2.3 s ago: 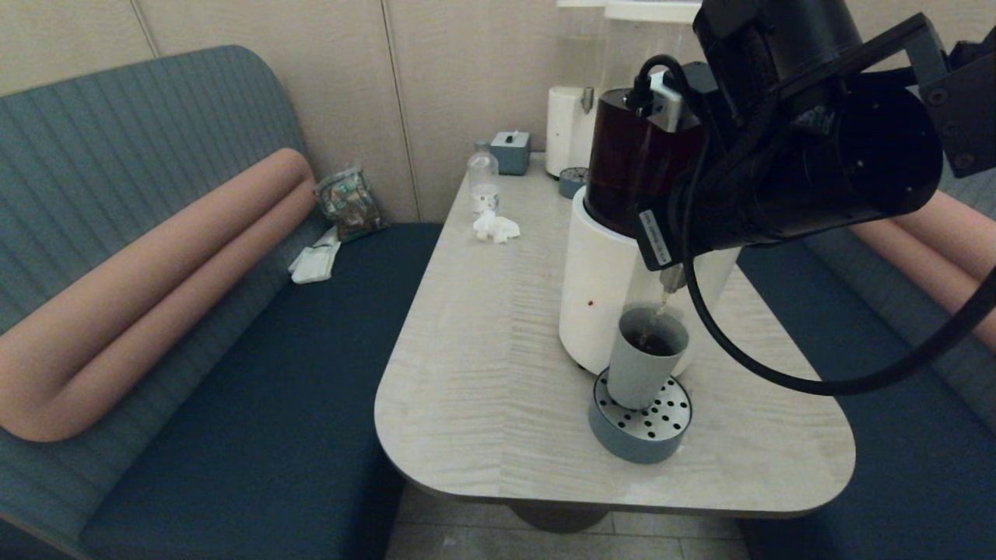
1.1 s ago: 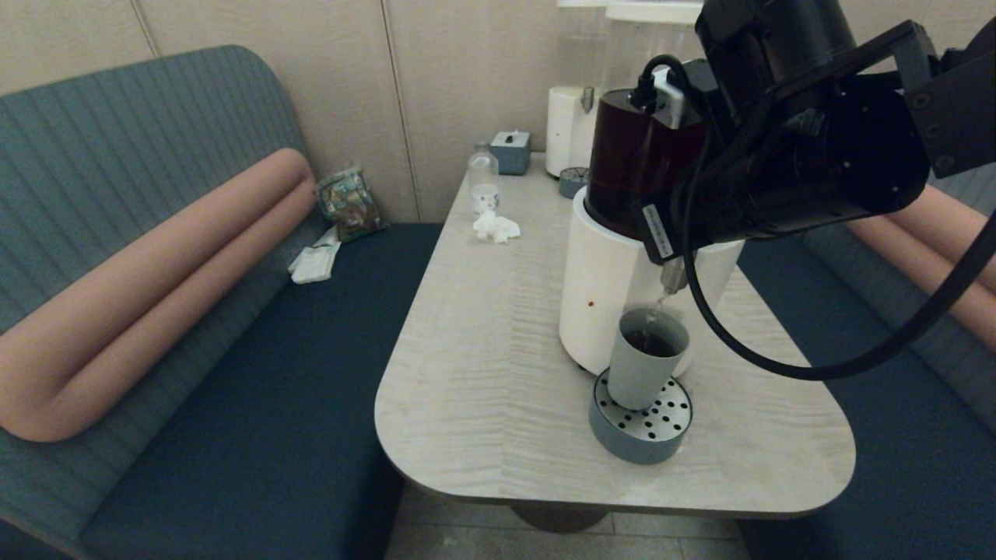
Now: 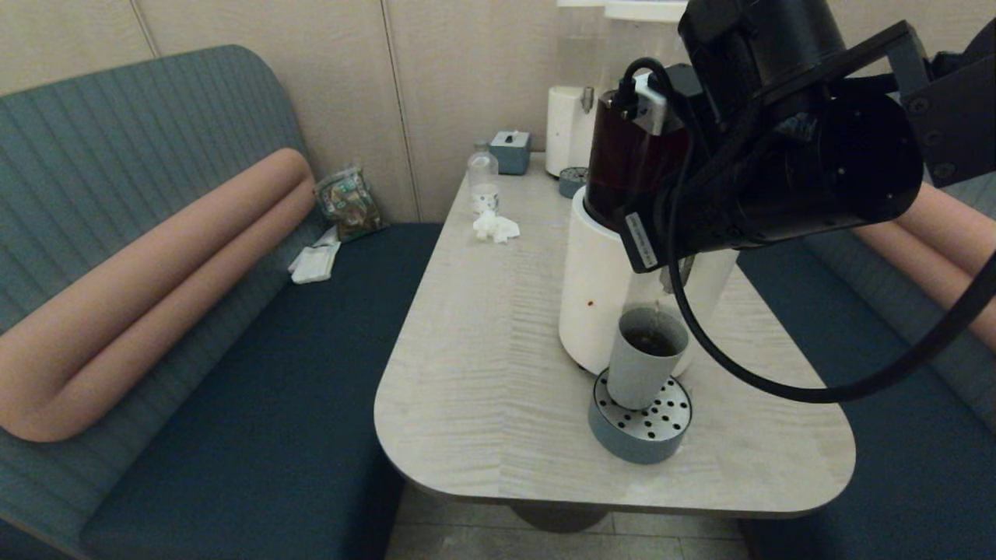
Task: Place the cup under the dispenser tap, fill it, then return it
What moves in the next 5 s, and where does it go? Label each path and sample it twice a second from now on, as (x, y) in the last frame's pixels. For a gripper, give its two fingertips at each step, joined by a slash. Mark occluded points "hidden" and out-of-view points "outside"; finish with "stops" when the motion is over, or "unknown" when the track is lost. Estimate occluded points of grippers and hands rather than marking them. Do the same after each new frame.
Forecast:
robot's right gripper: (632, 230)/(634, 230) (632, 237)/(634, 236) (639, 237)/(641, 236) (645, 232)/(647, 231) (653, 231)/(655, 230) (656, 230)/(658, 229) (649, 220)/(651, 219) (629, 201)/(631, 201) (686, 154)/(688, 153) (890, 145)/(893, 146) outside

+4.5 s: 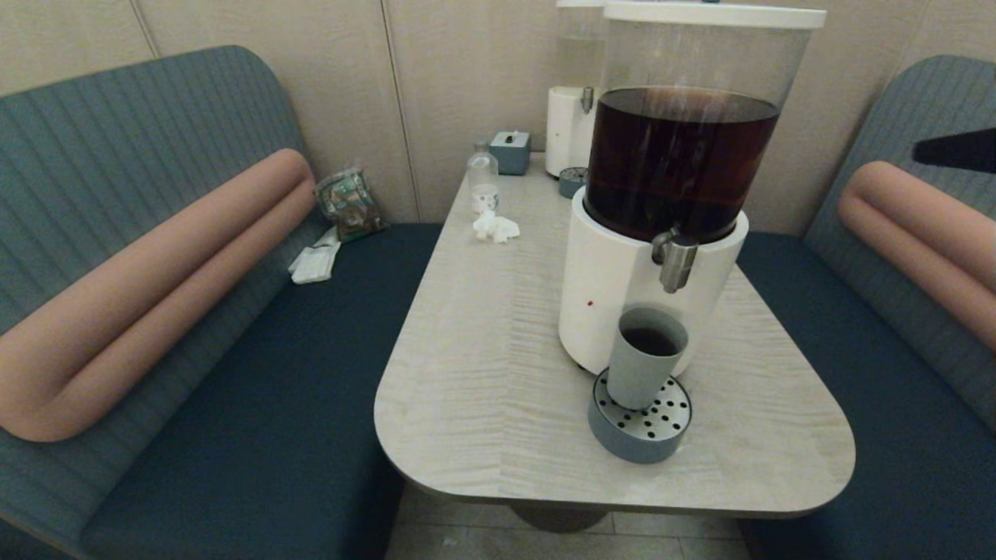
robot's right gripper: (916, 148)/(918, 148) outside outside outside outside outside outside outside stops

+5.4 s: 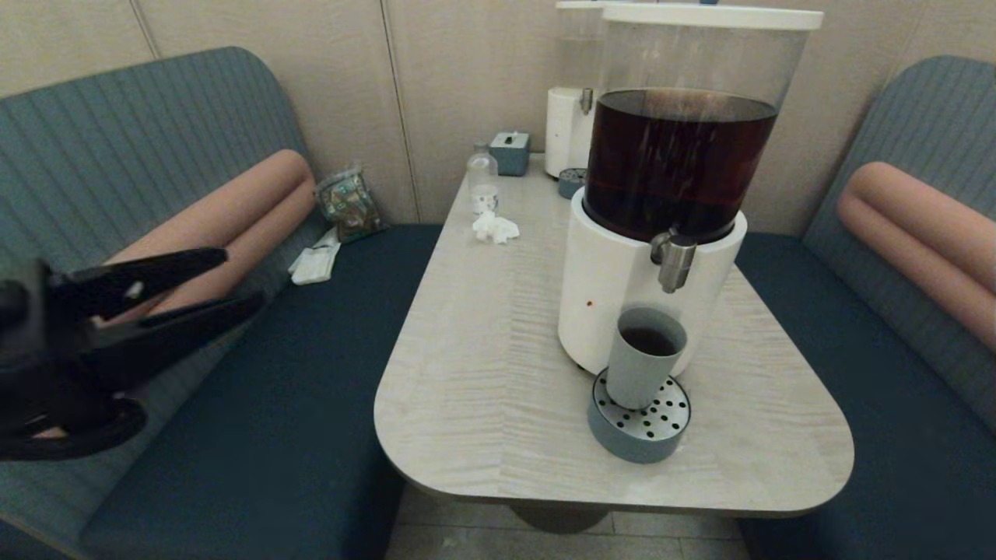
robot's left gripper: (218, 251)/(249, 288) (343, 276)/(375, 336) (455, 290)/(484, 350) (520, 305)/(554, 363) (559, 308)/(598, 365) (585, 308)/(626, 364) (596, 318)/(638, 375) (612, 330)/(655, 389) (624, 326)/(669, 385) (628, 324)/(674, 381) (630, 316)/(677, 371)

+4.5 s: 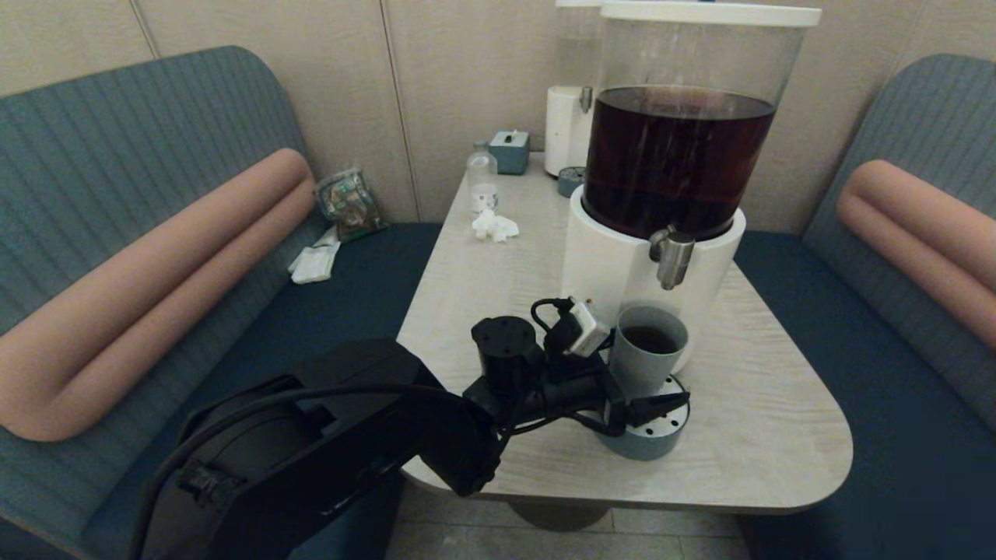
grey cup: (644, 356) (644, 356) (643, 355) (642, 355) (633, 355) (625, 356) (600, 346) (552, 322) (503, 297) (482, 287) (471, 283)
robot's left gripper: (629, 323)/(674, 380) (630, 316)/(677, 371) (631, 318)/(680, 372) (632, 318)/(672, 359) (637, 324)/(669, 357) (629, 335)/(662, 369) (609, 323)/(644, 355) (567, 298)/(601, 326) (502, 272)/(532, 291) (476, 257)/(504, 273) (468, 258)/(495, 272)

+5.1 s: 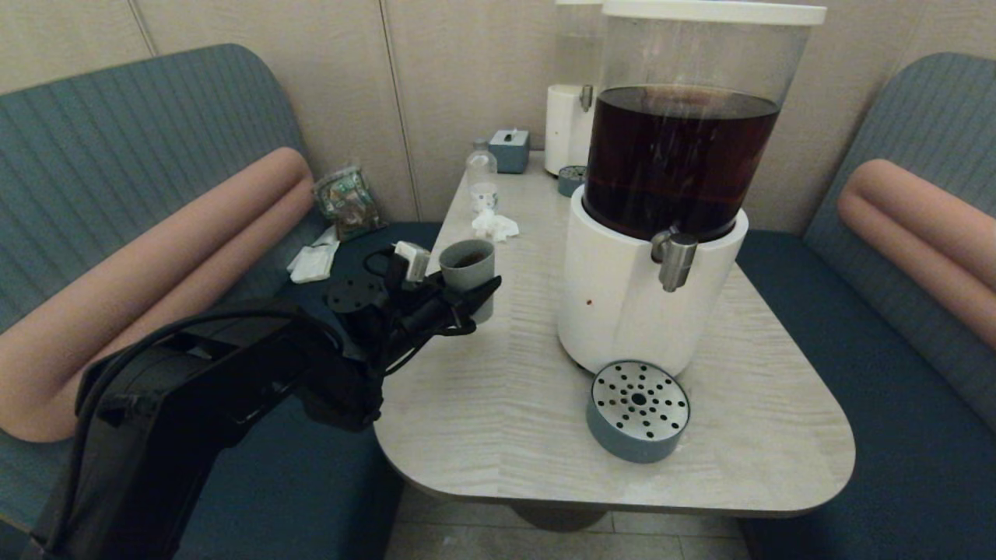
grey cup: (468, 282) (466, 289) (465, 297) (464, 301) stops
robot's left gripper: (468, 260)/(495, 274) (466, 271)/(492, 284) (464, 277)/(490, 291) (461, 277)/(494, 293) (457, 281)/(495, 301) (445, 305)/(487, 325) (427, 307)/(473, 329) (403, 273)/(426, 282) (259, 174)/(261, 174) outside outside

